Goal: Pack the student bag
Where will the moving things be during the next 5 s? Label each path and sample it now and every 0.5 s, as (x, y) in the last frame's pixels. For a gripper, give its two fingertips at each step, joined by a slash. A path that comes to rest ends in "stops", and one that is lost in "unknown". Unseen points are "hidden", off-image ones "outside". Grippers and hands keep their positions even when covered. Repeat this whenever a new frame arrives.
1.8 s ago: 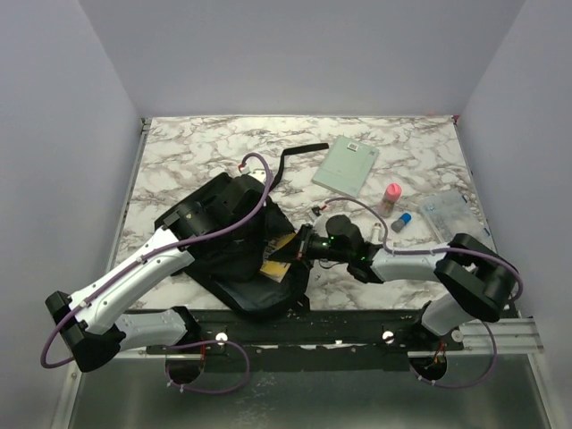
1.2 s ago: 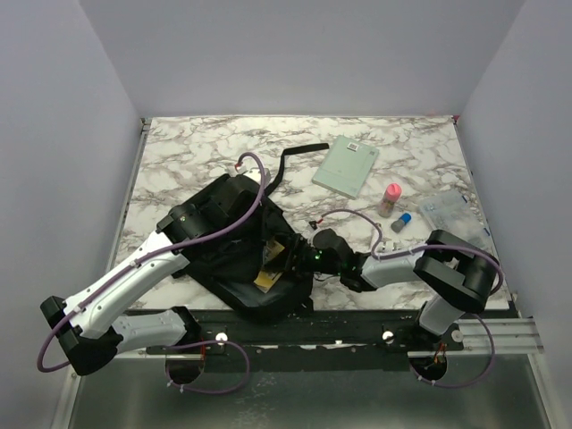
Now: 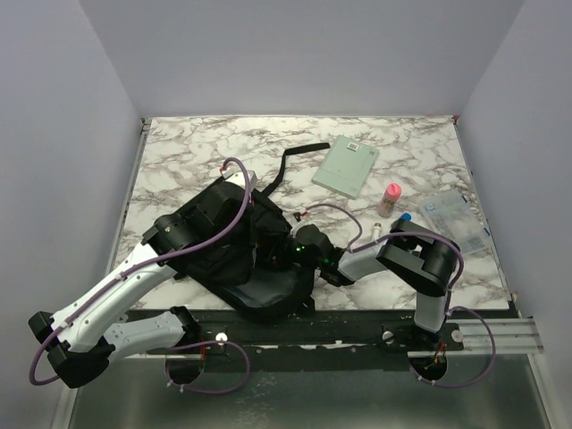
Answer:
pale green notebook: (345, 166) (345, 166) (345, 166) (345, 166) (345, 166) (343, 169) (330, 185) (310, 191) (309, 192) (313, 193) (314, 194)
robot's left gripper: (258, 235)/(258, 235) (256, 239)/(256, 239) (258, 252)/(258, 252) (260, 265)/(280, 265) (265, 263)/(289, 265) (267, 260)/(290, 263) (266, 258)/(290, 261) (269, 252)/(293, 255) (275, 245)/(300, 241) (294, 226)/(314, 204) (295, 219)/(309, 197)
robot's right gripper: (248, 254)/(253, 259) (258, 263)/(273, 269) (305, 242)/(332, 242) (323, 166)/(352, 171) (332, 128)/(357, 134) (341, 133)/(364, 140) (337, 159)/(358, 167) (319, 196)/(339, 205) (318, 183)/(340, 192) (317, 163)/(338, 169) (320, 173)/(336, 179)

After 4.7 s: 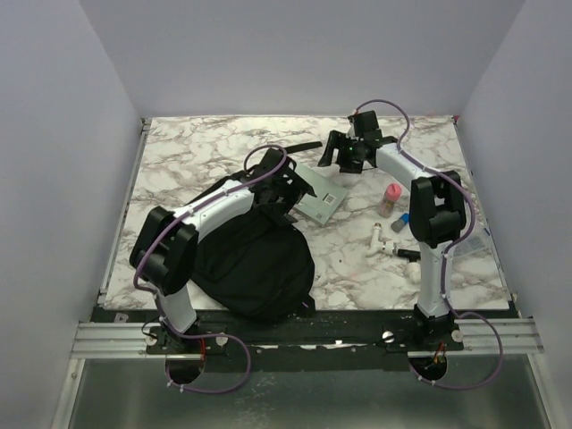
pale green notebook: (315, 193) (314, 194) (316, 192) (320, 206) (298, 231) (296, 231) (296, 230) (299, 226) (285, 190) (292, 174) (314, 174)
robot's left gripper: (298, 218)/(314, 195) (295, 218)/(308, 198) (300, 209)/(308, 198) (306, 213)/(317, 202) (285, 245)/(301, 230) (269, 243)/(290, 224) (280, 242)/(294, 229) (291, 231)/(293, 229) (274, 200)/(275, 199) (276, 185)/(276, 184) (283, 191)/(283, 189)
robot's right gripper: (319, 164)/(339, 170) (320, 178)/(336, 184) (323, 185)/(337, 191) (326, 209)/(340, 215) (308, 231)/(322, 235) (305, 235)/(319, 239) (305, 236)/(319, 240) (307, 233)/(325, 240) (326, 203)/(334, 217) (309, 206)/(306, 218) (305, 199)/(301, 206)

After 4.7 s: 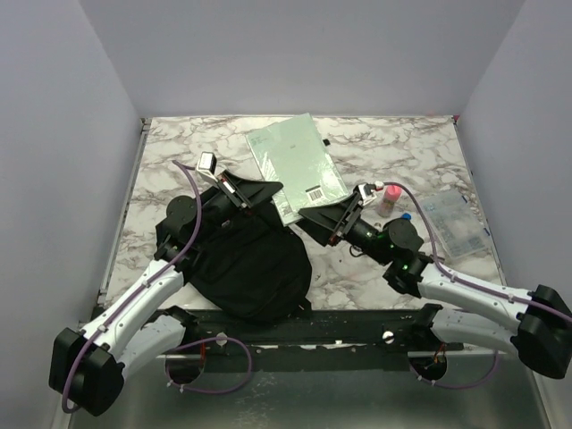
pale green notebook: (297, 168) (325, 178) (354, 187) (400, 195) (388, 199) (337, 235) hidden hidden hidden hidden hidden
robot's left gripper: (280, 183)/(280, 181) (283, 195)/(283, 193) (282, 231)/(295, 226) (272, 282)/(295, 288) (270, 286)/(273, 287) (262, 237)/(262, 237) (260, 222)/(260, 222) (264, 225)/(264, 225) (264, 225)/(264, 225) (259, 232)/(259, 232) (257, 234)/(257, 234)
robot's right gripper: (302, 208)/(297, 218) (302, 204)/(301, 207) (345, 211)/(347, 213) (393, 219)/(397, 221) (382, 222)/(387, 224) (336, 253)/(340, 254) (322, 292)/(325, 294) (294, 273)/(296, 276) (251, 247)/(254, 249) (263, 267)/(275, 273) (232, 248)/(240, 249)

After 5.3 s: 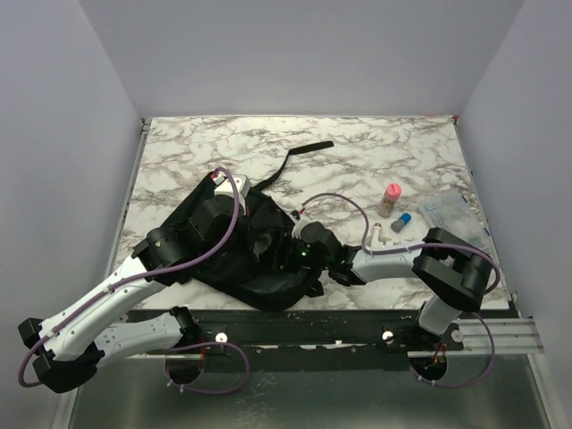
robot's left gripper: (257, 235)/(257, 235) (257, 236)/(257, 236) (263, 248)/(263, 248) (265, 261)/(265, 261) (259, 279)/(259, 279) stops
robot's right gripper: (253, 263)/(265, 265) (253, 242)/(259, 243) (276, 250)/(286, 250) (306, 219)/(318, 221) (282, 214)/(292, 214) (269, 204)/(277, 201) (268, 209)/(274, 206) (277, 207)/(278, 206) (278, 211)/(284, 209) (284, 207)/(286, 206) (284, 210)/(284, 210)

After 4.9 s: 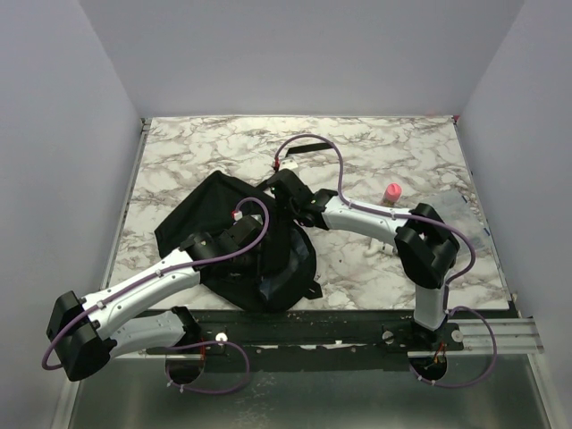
black backpack: (238, 242) (238, 242) (243, 245) (244, 245) (244, 245) (244, 244) (247, 238) (251, 230) (250, 234) stops
robot's left gripper: (261, 280)/(261, 280) (254, 279)/(271, 279) (253, 235)/(272, 226) (269, 215)/(284, 202) (269, 204)/(282, 193) (293, 216)/(312, 211) (310, 219)/(310, 219) (293, 174)/(293, 174) (300, 192)/(300, 192) (301, 196)/(301, 196) (302, 197)/(302, 197)
robot's right gripper: (284, 208)/(284, 208) (288, 214)/(288, 214) (294, 213)/(294, 213) (296, 209)/(296, 209) (325, 230)/(325, 230) (321, 238)/(321, 238) (321, 237)/(321, 237) (311, 277)/(311, 277) (320, 214)/(335, 215) (302, 220)/(319, 230) (297, 220)/(305, 231)

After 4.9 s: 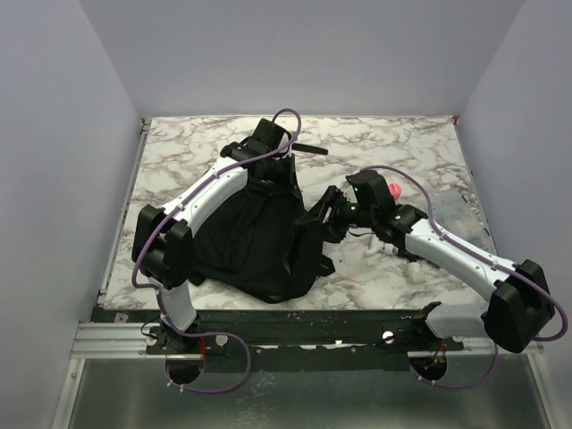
robot's left gripper: (302, 197)/(302, 197) (302, 197)/(302, 197) (302, 198)/(302, 198) (303, 198)/(303, 198) (304, 201)/(304, 201) (305, 201)/(305, 201) (304, 201)/(304, 201) (301, 189)/(301, 189) (298, 180)/(298, 180) (287, 215)/(310, 212) (314, 245)/(321, 246)
robot's right gripper: (297, 221)/(307, 233) (298, 226)/(303, 233) (300, 228)/(301, 230) (302, 228)/(303, 230) (298, 236)/(298, 236) (297, 240)/(298, 241) (299, 243)/(299, 243) (302, 253)/(302, 253) (304, 285)/(304, 285) (316, 283)/(316, 283) (318, 280)/(318, 280)

